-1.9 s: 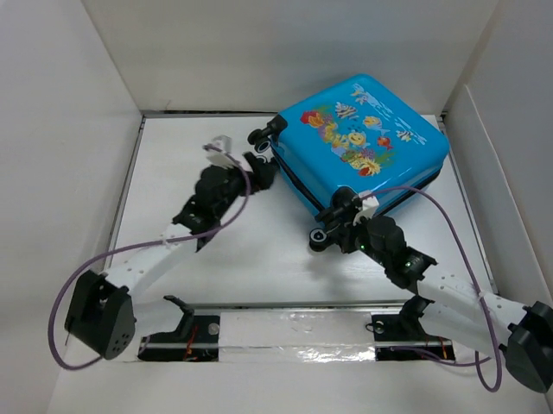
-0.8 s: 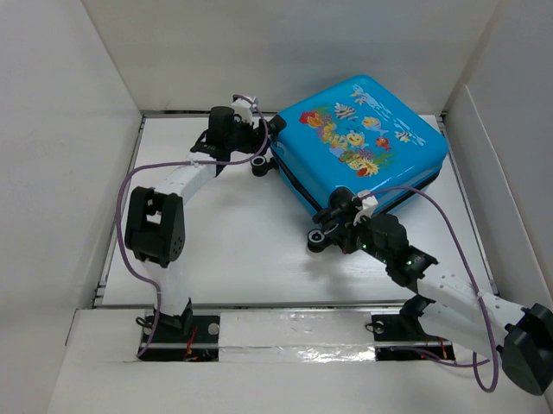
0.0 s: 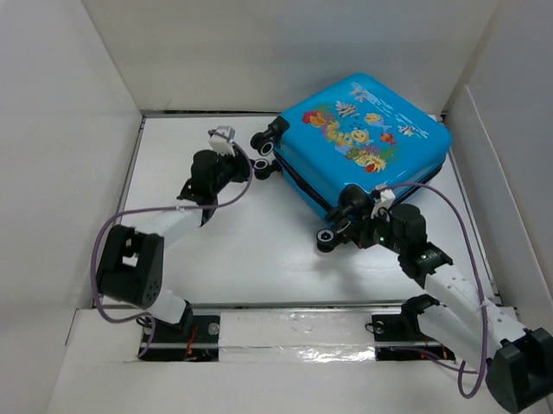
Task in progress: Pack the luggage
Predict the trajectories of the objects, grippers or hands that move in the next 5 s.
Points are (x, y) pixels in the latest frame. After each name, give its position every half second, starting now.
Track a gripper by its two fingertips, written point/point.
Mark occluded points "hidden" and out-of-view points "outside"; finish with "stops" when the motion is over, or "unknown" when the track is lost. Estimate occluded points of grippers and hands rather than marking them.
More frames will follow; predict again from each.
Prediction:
blue fish-print suitcase: (359, 153) (368, 151) (369, 153) (368, 154) (365, 154) (339, 155) (302, 153) (330, 151) (335, 156) (340, 157) (348, 156)
robot's left gripper: (253, 161)/(256, 161) (309, 196)/(327, 211) (256, 132)/(286, 139) (272, 145)/(293, 161) (279, 156)/(289, 163) (255, 179)/(267, 182) (250, 202)/(263, 201) (293, 204)/(305, 203) (283, 209)/(301, 209) (278, 201)/(293, 203) (313, 219)/(317, 220)
robot's right gripper: (343, 227)/(343, 227) (374, 222)/(374, 222) (374, 227)/(374, 227) (372, 227)/(372, 227) (371, 228)/(371, 228) (362, 221)/(362, 221) (335, 217)/(335, 217) (290, 213)/(290, 213) (286, 219)/(286, 219) (312, 222)/(312, 222) (330, 226)/(330, 226)

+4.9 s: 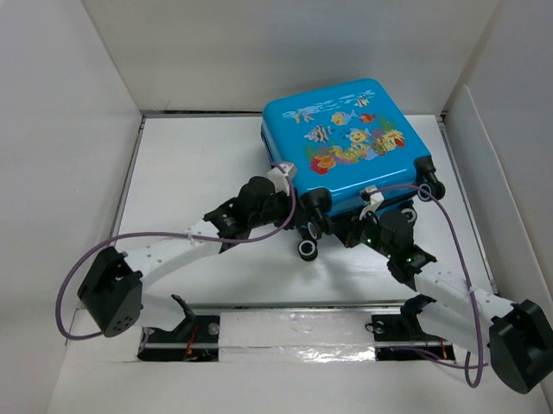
blue fish-print suitcase: (347, 156) (352, 154) (357, 149) stops
robot's left gripper: (308, 217)/(311, 218) (322, 226)/(326, 227) (306, 208)/(312, 210) (306, 198)/(314, 200) (291, 213)/(297, 214) (303, 226)/(307, 227) (318, 221)/(321, 222) (337, 225)/(340, 226) stops
robot's right gripper: (329, 224)/(329, 224) (324, 233)/(324, 233) (313, 219)/(313, 219) (283, 231)/(301, 224) (316, 240)/(323, 237) (335, 220)/(337, 220) (355, 209)/(360, 209) (342, 213)/(367, 209) (348, 199)/(367, 200) (344, 209)/(352, 208) (336, 209)/(343, 209)

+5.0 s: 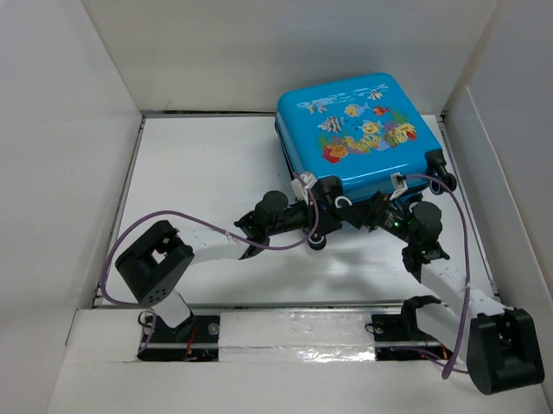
robot's left gripper: (338, 222)/(341, 224) (337, 220)/(343, 224) (314, 214)/(323, 219) (311, 222)/(318, 225) (312, 214)/(323, 217) (313, 214)/(323, 216) (321, 216)/(324, 216) (317, 214)/(319, 214) (313, 212)/(315, 212) stops
robot's right gripper: (336, 209)/(343, 209) (332, 206)/(338, 205) (331, 207)/(338, 206) (331, 206)/(338, 205) (329, 208)/(336, 207) (328, 208)/(334, 207) (328, 209)/(335, 207) (327, 211)/(336, 210) (326, 215)/(327, 215) (325, 212)/(336, 208) (311, 205)/(326, 197)

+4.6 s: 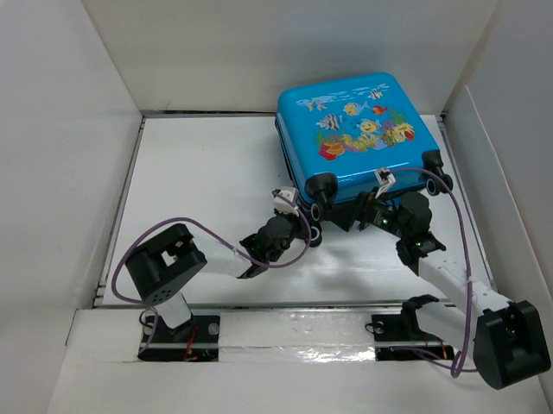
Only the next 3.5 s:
robot's left gripper: (312, 212)/(313, 212) (312, 212)/(314, 212) (312, 212)/(314, 212) (313, 213)/(315, 214) (313, 213)/(315, 214) (312, 213)/(314, 214) (294, 206)/(295, 206) (285, 188)/(292, 188)
robot's right gripper: (324, 212)/(336, 208) (308, 206)/(324, 199) (314, 207)/(332, 203) (318, 200)/(341, 195) (320, 211)/(346, 204) (321, 208)/(337, 203) (323, 210)/(339, 204) (318, 209)/(333, 204)

